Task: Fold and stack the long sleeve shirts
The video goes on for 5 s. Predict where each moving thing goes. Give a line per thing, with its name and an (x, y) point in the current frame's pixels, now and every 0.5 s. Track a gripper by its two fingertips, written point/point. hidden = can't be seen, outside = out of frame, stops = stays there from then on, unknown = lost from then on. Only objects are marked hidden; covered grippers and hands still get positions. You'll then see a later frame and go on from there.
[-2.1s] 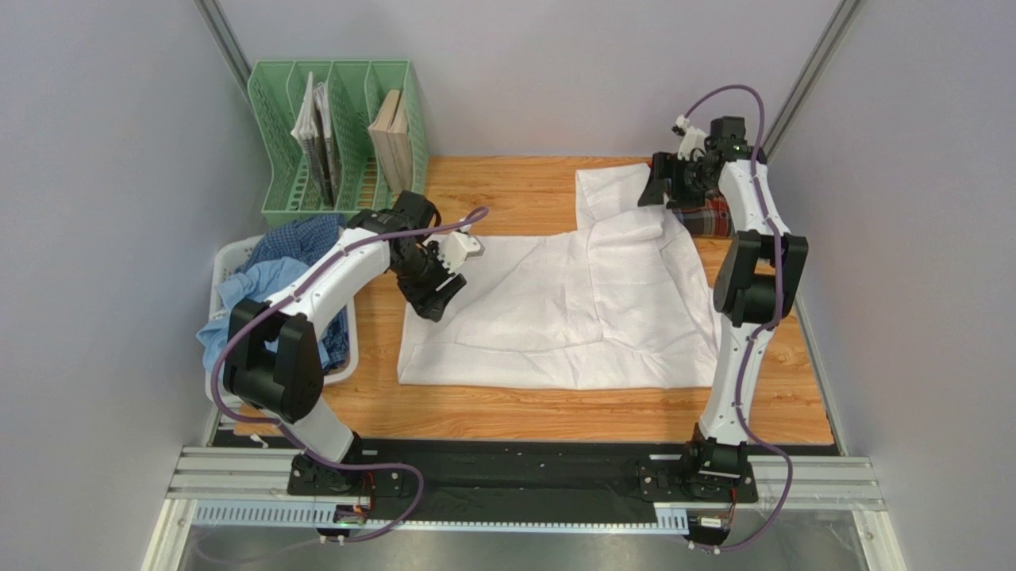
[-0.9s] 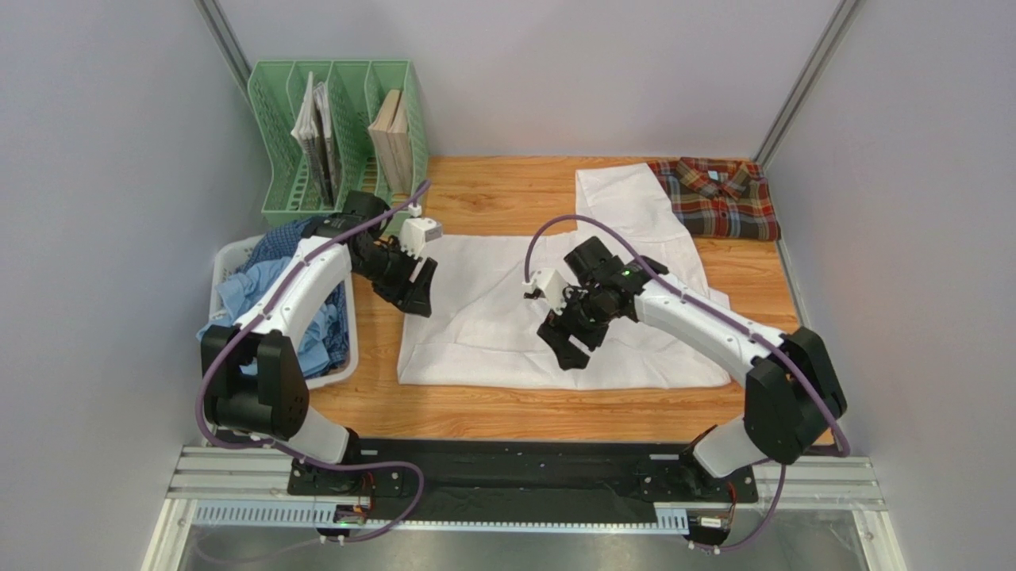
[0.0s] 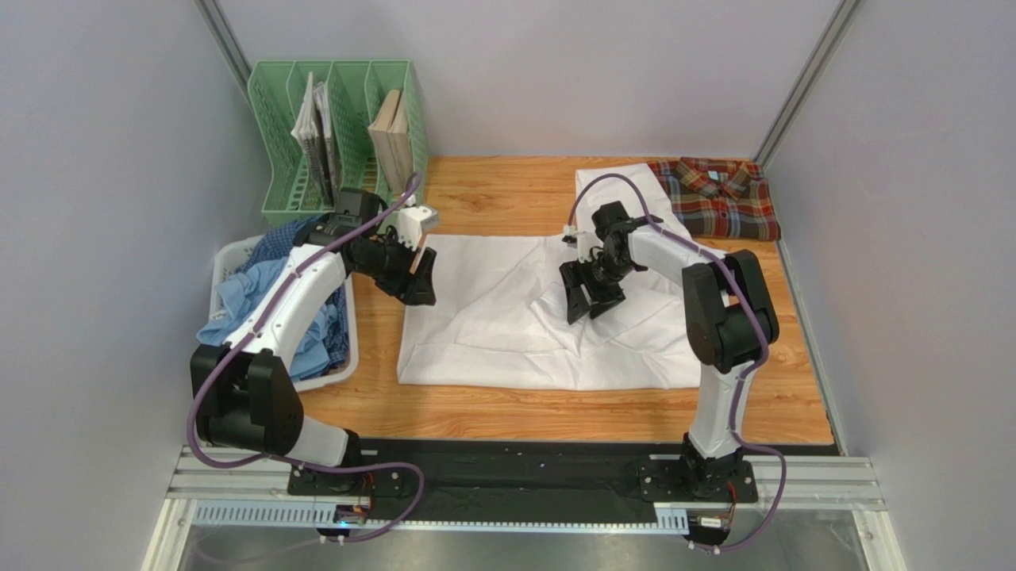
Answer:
robot's left gripper: (415, 288)/(435, 301) (414, 286)/(434, 299) (427, 322)/(455, 321) (462, 336)/(488, 314) (482, 339)/(508, 316) (488, 339)/(488, 339) (486, 302)/(486, 302) (456, 322)/(459, 324) (429, 291)/(441, 301) (407, 341)/(412, 346) (431, 308)/(438, 316)
robot's right gripper: (569, 322)/(590, 317) (565, 312)/(565, 312) (527, 338)/(527, 338) (517, 336)/(517, 336) (496, 361)/(500, 354) (508, 349)/(529, 321) (614, 301)/(643, 292) (640, 342)/(667, 332) (662, 351)/(686, 340) (678, 376)/(697, 365) (673, 326)/(691, 317)

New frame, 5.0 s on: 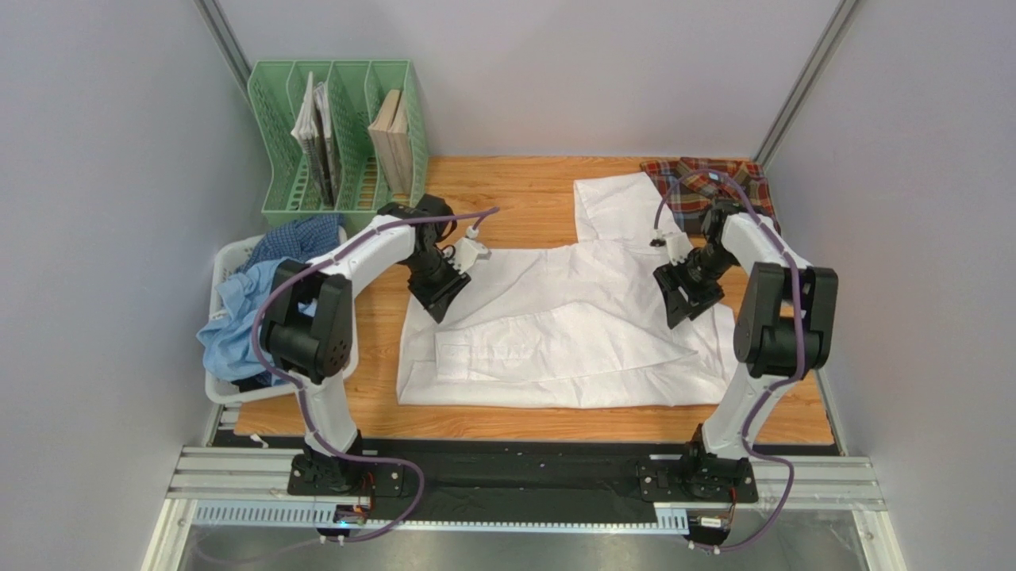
white long sleeve shirt: (578, 314) (565, 342) (564, 344) (564, 344) (564, 344) (564, 344) (565, 341) (565, 341) (565, 340) (557, 332) (554, 340)
robot's left gripper: (433, 313)/(440, 321) (415, 344)/(420, 349) (419, 247)/(434, 264) (434, 206)/(451, 229) (429, 243)/(438, 257) (425, 262)/(429, 273) (424, 261)/(428, 272) (427, 256)/(431, 268) (424, 264)/(424, 264) (415, 252)/(415, 252) (409, 263)/(409, 263)
robot's right gripper: (671, 327)/(689, 319) (663, 376)/(678, 367) (667, 255)/(689, 246) (655, 250)/(675, 248) (663, 243)/(663, 243) (661, 242)/(661, 242) (661, 232)/(661, 232) (661, 232)/(661, 232) (662, 231)/(662, 231) (665, 225)/(665, 225) (673, 248)/(673, 248)

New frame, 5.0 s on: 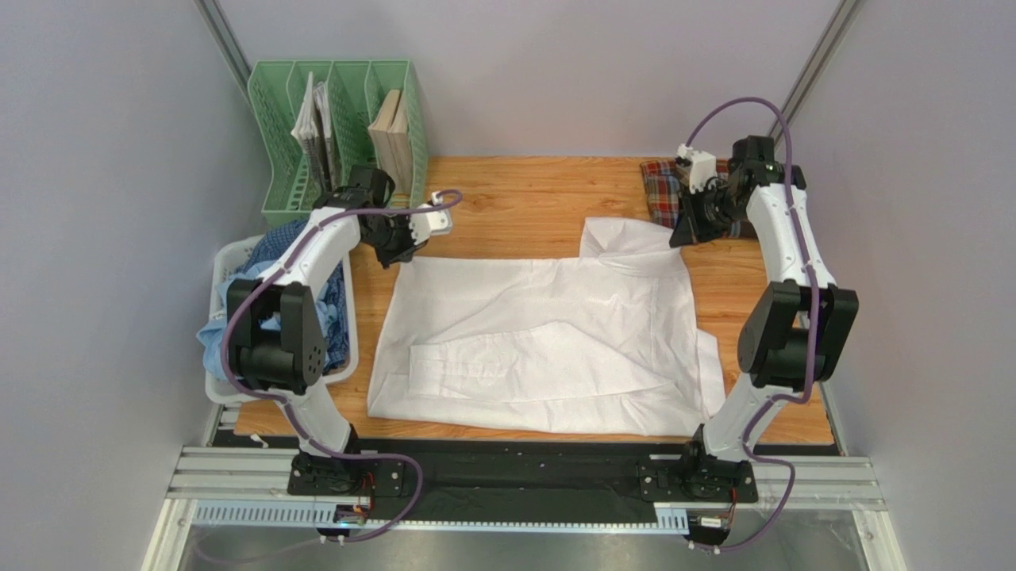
robot's left gripper: (410, 260)/(410, 260) (400, 304)/(400, 304) (397, 310)/(397, 310) (395, 303)/(395, 303) (390, 315)/(390, 321) (396, 252)/(406, 288) (398, 252)/(415, 288) (393, 253)/(412, 288) (404, 255)/(422, 284) (443, 277)/(455, 305) (462, 305)/(472, 333)
robot's right gripper: (673, 244)/(673, 244) (674, 310)/(674, 310) (670, 339)/(670, 339) (668, 347)/(668, 347) (663, 368)/(674, 364) (661, 260)/(684, 254) (641, 262)/(668, 257) (647, 266)/(647, 266) (637, 242)/(637, 242) (676, 283)/(690, 278) (669, 401)/(680, 394)

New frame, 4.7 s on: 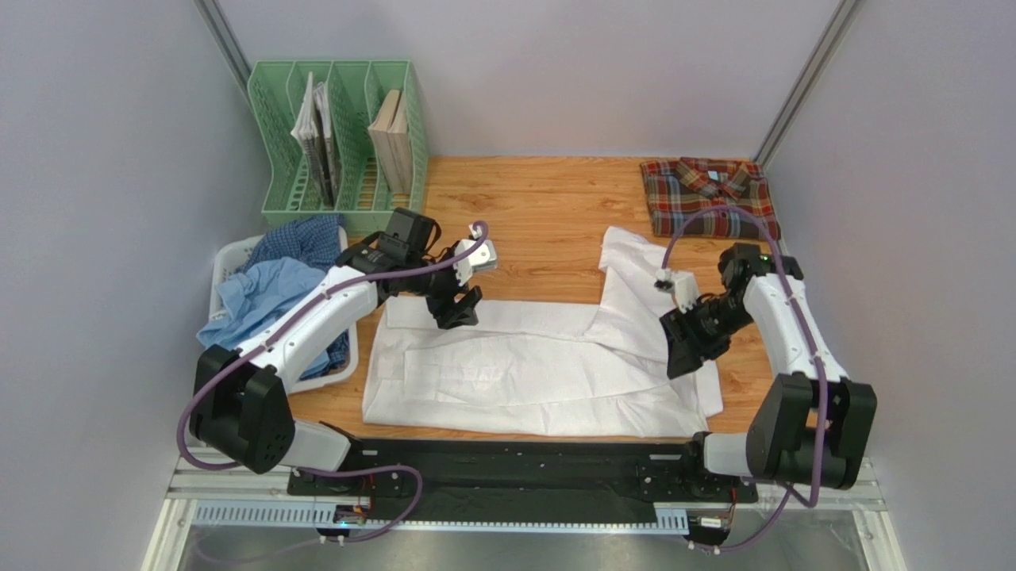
robot's left gripper: (468, 293)/(477, 321) (457, 306)/(467, 334) (450, 310)/(460, 338) (449, 309)/(459, 338) (447, 309)/(457, 337) (441, 311)/(452, 339) (420, 312)/(433, 337) (422, 303)/(437, 331) (422, 292)/(438, 320) (430, 248)/(447, 287) (439, 299)/(446, 348)
robot's right gripper: (670, 376)/(684, 367) (668, 399)/(677, 392) (663, 380)/(675, 371) (661, 387)/(671, 381) (663, 375)/(663, 375) (669, 372)/(669, 372) (670, 347)/(694, 327) (656, 248)/(684, 239) (649, 254)/(649, 254) (629, 283)/(629, 283) (613, 378)/(613, 378)

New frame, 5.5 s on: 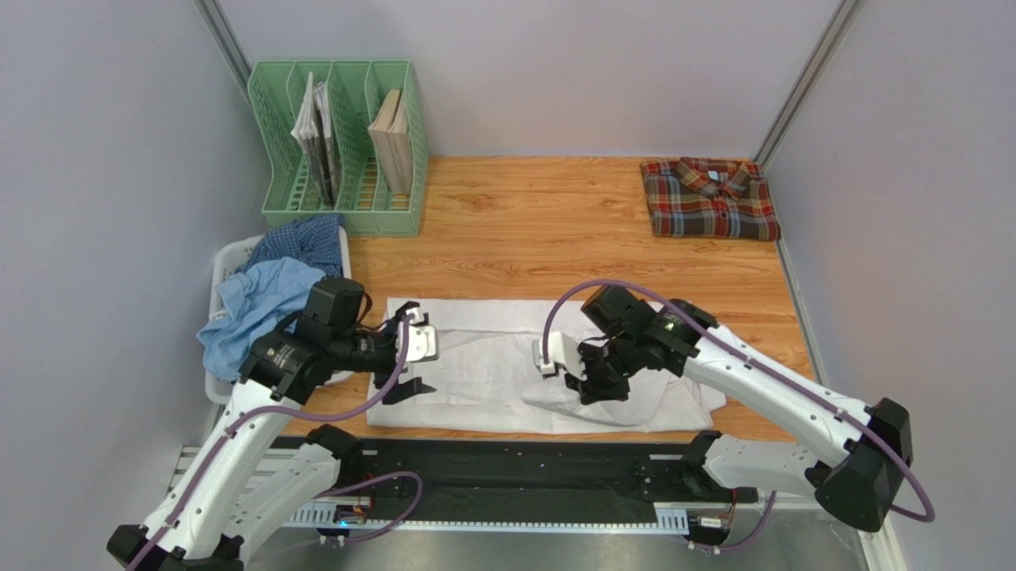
robot's left gripper: (434, 341)/(436, 388) (436, 354)/(433, 399) (437, 345)/(436, 389) (438, 347)/(439, 391) (536, 368)/(523, 397) (597, 398)/(579, 423) (590, 405)/(575, 425) (581, 411)/(581, 411) (588, 402)/(571, 426) (587, 411)/(574, 429) (584, 418)/(580, 424)
robot's right gripper: (583, 402)/(583, 402) (610, 442)/(596, 411) (580, 388)/(581, 378) (581, 445)/(578, 428) (639, 350)/(653, 335) (673, 356)/(688, 350) stops

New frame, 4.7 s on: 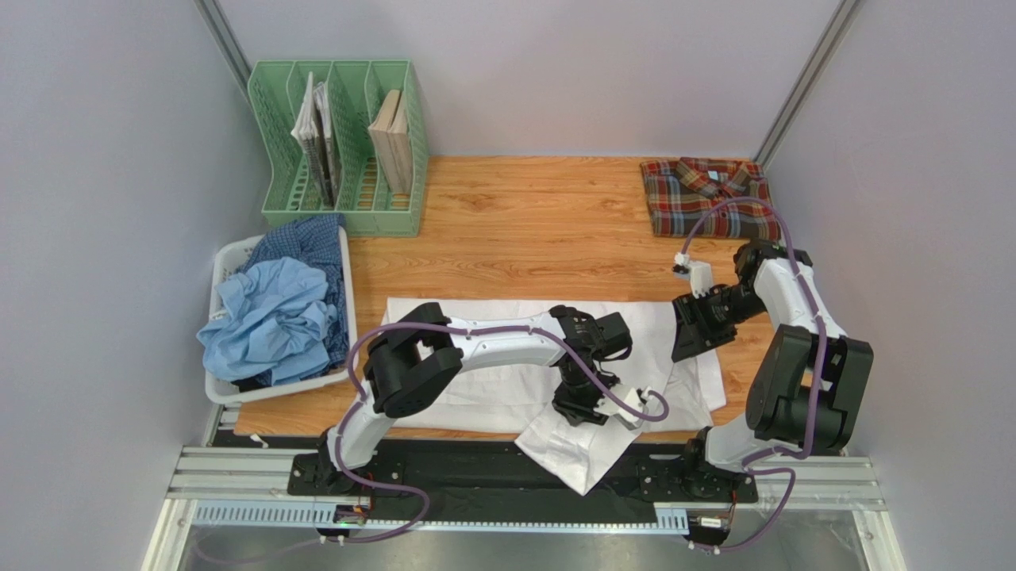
robot's left gripper: (584, 415)/(576, 427) (581, 426)/(581, 426) (569, 422)/(569, 422) (563, 428)/(563, 428) (573, 400)/(573, 400) (576, 387)/(576, 387) (557, 401)/(554, 411) (548, 406)/(543, 419) (543, 402)/(537, 418) (476, 305)/(480, 315) (420, 296)/(426, 304)
robot's right gripper: (673, 359)/(687, 354) (674, 359)/(688, 354) (673, 356)/(686, 351) (671, 353)/(686, 345) (684, 355)/(701, 354) (671, 356)/(682, 361) (676, 331)/(676, 331) (677, 309)/(687, 315) (676, 318)/(679, 320) (685, 313)/(685, 313) (689, 318)/(689, 318)

